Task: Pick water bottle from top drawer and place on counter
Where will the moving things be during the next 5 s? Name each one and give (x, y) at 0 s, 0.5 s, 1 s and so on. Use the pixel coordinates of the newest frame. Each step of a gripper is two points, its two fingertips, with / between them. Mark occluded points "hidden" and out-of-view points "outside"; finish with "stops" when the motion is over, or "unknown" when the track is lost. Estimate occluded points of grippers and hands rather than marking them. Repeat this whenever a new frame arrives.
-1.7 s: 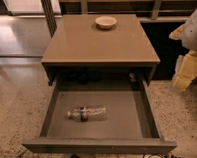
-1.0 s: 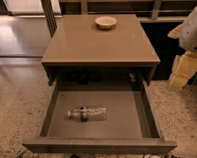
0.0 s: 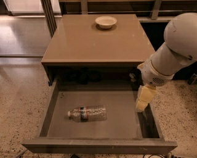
robot gripper with yellow fingers: (139, 110)/(138, 67) (123, 112)/(121, 73) (112, 115)/(110, 77) (102, 120)/(102, 81) (96, 124)/(96, 84) (93, 126)/(92, 87) (90, 129)/(89, 91) (87, 131)/(86, 94) (87, 132)/(86, 96) (87, 133)/(87, 98) (87, 135)/(87, 100)

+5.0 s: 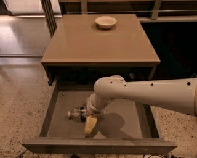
clear plastic water bottle: (88, 114) (87, 115) (86, 116) (83, 108) (79, 100) (76, 80) (77, 63) (82, 52) (86, 45) (87, 43) (88, 46)
robot gripper with yellow fingers: (87, 135)/(87, 100) (87, 129)/(87, 105) (86, 124)/(87, 110) (83, 116)/(84, 102) (80, 108)/(81, 94) (78, 89)/(79, 75) (78, 71)/(80, 58) (83, 60)/(84, 48) (85, 53)/(86, 42) (86, 51)/(87, 40) (87, 54)/(89, 42)

